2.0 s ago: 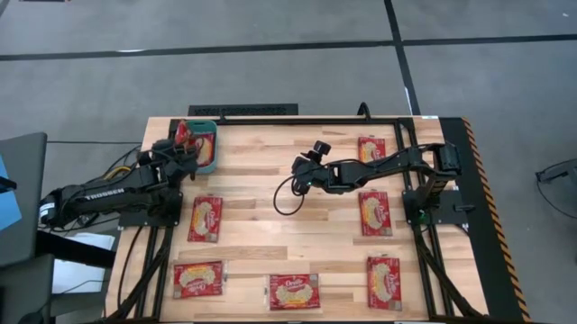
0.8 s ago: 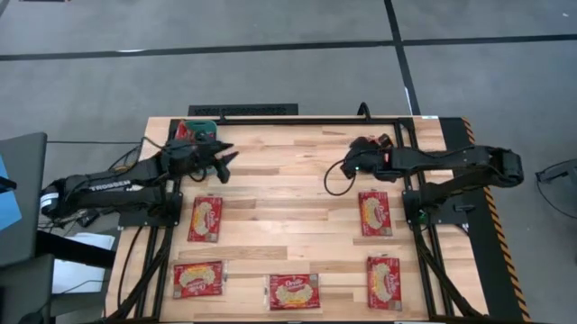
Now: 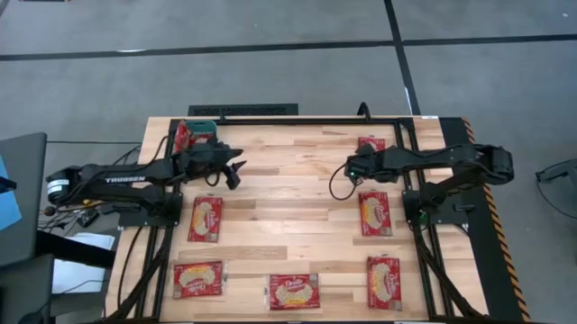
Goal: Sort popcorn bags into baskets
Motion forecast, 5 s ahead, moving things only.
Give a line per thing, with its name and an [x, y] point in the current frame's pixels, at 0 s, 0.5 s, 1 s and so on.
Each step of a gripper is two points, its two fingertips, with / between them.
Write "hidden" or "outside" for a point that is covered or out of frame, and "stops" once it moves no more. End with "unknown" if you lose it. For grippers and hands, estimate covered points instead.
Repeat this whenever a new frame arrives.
robot's right gripper: [365, 164]/[375, 158] [362, 170]/[372, 164] [366, 166]/[376, 161] [366, 167]/[375, 162] [366, 167]/[375, 162] [366, 167]/[376, 162] [364, 168]/[374, 163] [369, 170]/[377, 166] [366, 170]/[376, 166] [371, 175]/[384, 171] [370, 174]/[383, 170]

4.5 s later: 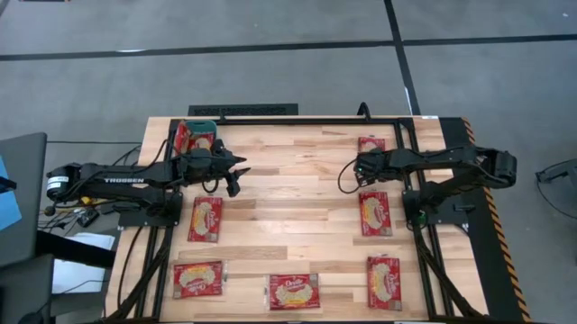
red popcorn bag: [372, 155] [372, 154] [371, 153] [363, 157] [360, 157] [359, 154] [357, 150] [356, 149] [356, 150] [356, 150] [348, 157]
robot's right gripper: [371, 175]/[384, 171] [370, 174]/[383, 170] [370, 173]/[373, 172] [339, 173]/[340, 172] [360, 169]/[371, 167] [355, 167]/[369, 169] [361, 154]/[367, 156] [356, 150]/[357, 150] [359, 141]/[369, 138] [361, 146]/[373, 143] [358, 153]/[364, 151]

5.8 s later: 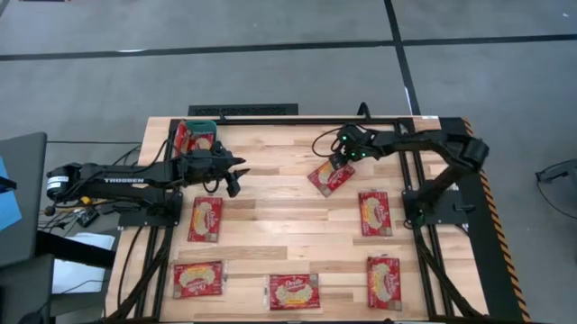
red popcorn bag: [331, 176] [318, 169] [304, 163] [291, 156] [290, 157] [289, 158] [289, 159] [291, 159] [287, 152] [272, 140] [274, 148]
robot's left gripper: [247, 161]/[250, 168] [246, 161]/[249, 169] [248, 158]/[252, 166] [253, 157]/[258, 171] [270, 164]/[273, 179] [269, 153]/[275, 167] [274, 163]/[276, 171] [277, 167]/[277, 167] [267, 158]/[267, 158] [252, 149]/[252, 149] [249, 152]/[249, 152]
robot's right gripper: [336, 158]/[346, 153] [338, 163]/[340, 162] [312, 149]/[312, 149] [296, 145]/[296, 145] [295, 147]/[295, 147] [294, 148]/[294, 148] [294, 148]/[294, 147] [294, 148]/[297, 142] [302, 154]/[310, 145] [301, 165]/[308, 156] [287, 165]/[289, 156]

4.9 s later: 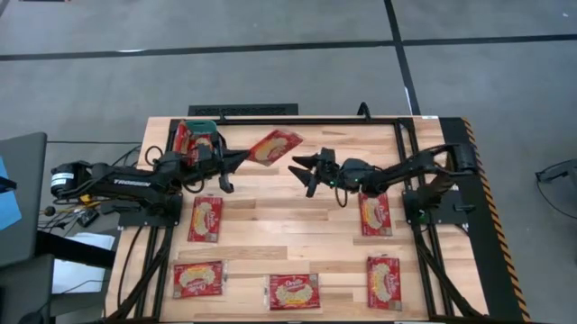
red popcorn bag: [274, 148] [275, 150] [278, 157] [282, 167] [286, 178] [284, 174] [271, 167] [260, 166] stops
robot's left gripper: [249, 151]/[249, 151] [249, 152]/[249, 152] [256, 162]/[256, 162] [268, 160]/[269, 172] [281, 167]/[280, 178] [279, 170]/[279, 170] [258, 160]/[258, 160] [248, 167]/[248, 167] stops
robot's right gripper: [288, 166]/[292, 157] [274, 166]/[275, 156] [274, 168]/[274, 167] [299, 183]/[299, 182] [295, 189]/[295, 188] [291, 186]/[292, 179] [290, 175]/[293, 162] [282, 177]/[284, 164] [280, 176]/[282, 166] [289, 172]/[294, 159] [279, 168]/[283, 155]

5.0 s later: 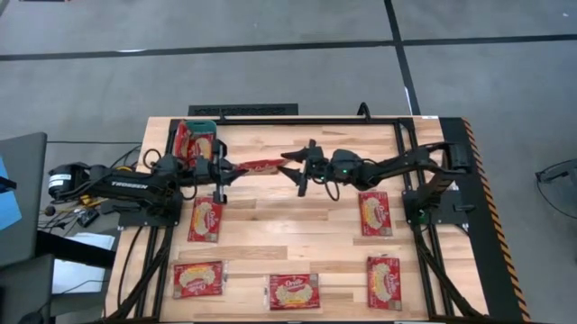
red popcorn bag: [261, 167] [266, 170] [277, 180] [280, 179] [280, 173] [277, 172] [276, 170] [258, 153] [237, 139] [204, 137] [183, 138]
robot's left gripper: [247, 169]/[247, 169] [252, 168]/[252, 169] [256, 170]/[256, 179] [263, 179]/[262, 183] [259, 171]/[259, 171] [255, 170]/[255, 171] [259, 163]/[260, 180] [268, 166]/[268, 167] [219, 138]/[220, 138] [187, 140]/[187, 140] [179, 144]/[179, 144]
robot's right gripper: [277, 168]/[281, 155] [277, 169]/[277, 168] [291, 178]/[291, 177] [292, 179]/[292, 178] [291, 172]/[292, 167] [292, 170]/[292, 169] [293, 170]/[293, 169] [292, 171]/[292, 169] [292, 167]/[298, 156] [297, 162]/[301, 154] [299, 157]/[303, 151]

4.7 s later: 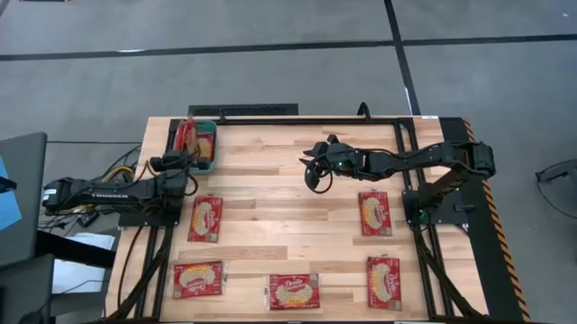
red popcorn bag: [375, 213] [375, 213] [375, 213] [375, 213] [375, 213] [375, 213] [375, 213] [368, 214] [337, 216] [316, 218] [312, 219]
robot's left gripper: [185, 142]/[185, 142] [180, 144]/[181, 144] [182, 144]/[183, 144] [180, 144]/[185, 144] [176, 132]/[188, 133] [228, 152]/[233, 163] [242, 172]/[243, 184] [243, 172]/[244, 183] [241, 165]/[243, 176] [250, 176]/[252, 186] [252, 172]/[255, 183]
robot's right gripper: [299, 160]/[303, 153] [299, 156]/[303, 151] [298, 156]/[302, 150] [298, 158]/[301, 152] [300, 163]/[304, 157] [345, 186]/[350, 180] [375, 216]/[389, 209] [376, 219]/[389, 214] [335, 203]/[335, 202] [341, 208]/[351, 203] [326, 212]/[336, 211]

